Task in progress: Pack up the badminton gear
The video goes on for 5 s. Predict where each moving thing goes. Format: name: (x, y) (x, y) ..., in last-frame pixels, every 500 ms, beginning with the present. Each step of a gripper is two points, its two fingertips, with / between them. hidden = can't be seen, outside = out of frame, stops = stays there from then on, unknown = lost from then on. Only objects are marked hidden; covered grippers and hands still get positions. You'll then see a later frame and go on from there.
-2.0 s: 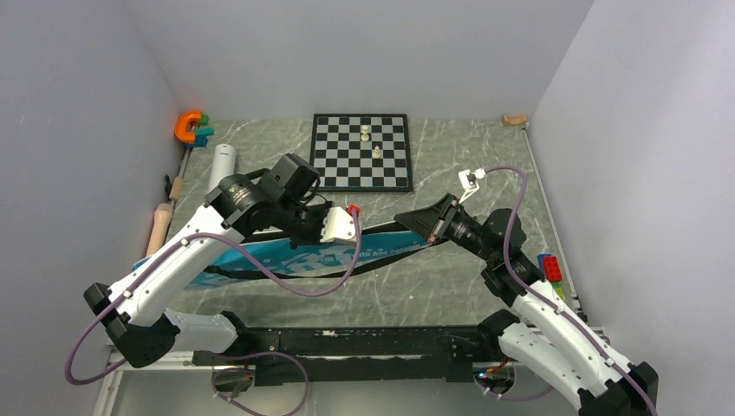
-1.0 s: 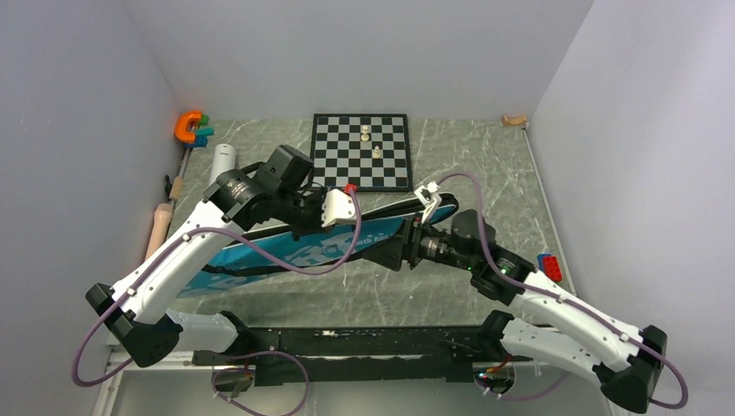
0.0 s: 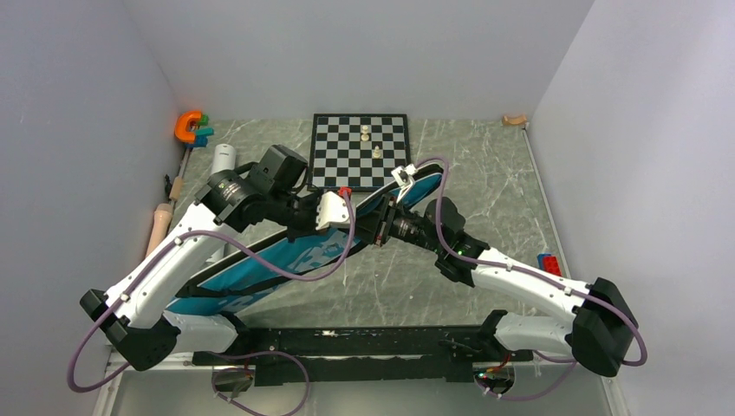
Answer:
robot's right gripper: (339, 225)/(342, 224) (348, 224)/(348, 224) (356, 232)/(359, 230) (349, 232)/(354, 229) (339, 230)/(342, 228) (339, 228)/(339, 228) (356, 231)/(356, 231) (378, 229)/(378, 229) (409, 227)/(409, 227) (437, 222)/(437, 222) (445, 225)/(445, 225)

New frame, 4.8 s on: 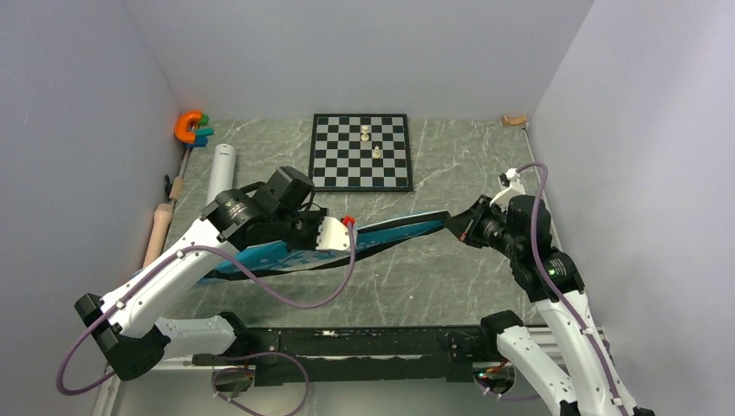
blue racket bag: (292, 252) (309, 252) (331, 254) (363, 260) (351, 260) (364, 271) (344, 265) (347, 266) stops
robot's left gripper: (323, 240)/(323, 240) (322, 246)/(322, 247) (369, 252)/(369, 253) (403, 258)/(403, 258) (400, 252)/(400, 252) (399, 274)/(399, 275) (389, 267)/(388, 267) (400, 252)/(399, 256) (395, 213)/(398, 240) (251, 146)/(283, 161) (209, 195)/(241, 198)
robot's right gripper: (446, 221)/(446, 221) (448, 223)/(461, 226) (458, 207)/(481, 202) (457, 206)/(478, 203) (445, 214)/(461, 215) (444, 212)/(459, 214) (438, 216)/(453, 219) (435, 217)/(449, 220) (434, 218)/(448, 221) stops

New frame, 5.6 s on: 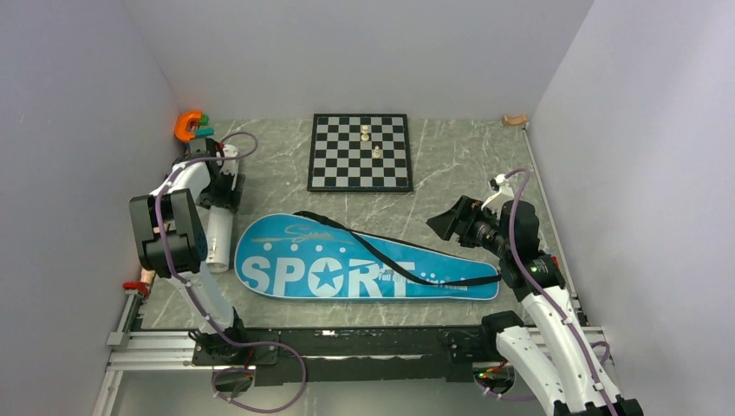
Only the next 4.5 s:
white shuttlecock tube: (222, 208) (230, 207) (275, 215) (335, 225) (348, 220) (361, 214) (368, 210) stops
robot's left gripper: (212, 208)/(237, 212) (222, 217)/(233, 220) (280, 218)/(286, 230) (347, 219)/(344, 232) (364, 215)/(360, 233) (356, 199)/(356, 232) (235, 158)/(265, 181) (214, 217)/(245, 219) (223, 205)/(253, 207) (241, 201)/(272, 208)
robot's right gripper: (429, 220)/(450, 225) (430, 221)/(449, 224) (434, 212)/(453, 215) (438, 210)/(457, 213) (439, 209)/(461, 214) (442, 207)/(468, 213) (466, 196)/(498, 207) (482, 205)/(515, 217) (477, 206)/(508, 216) (471, 213)/(503, 219)

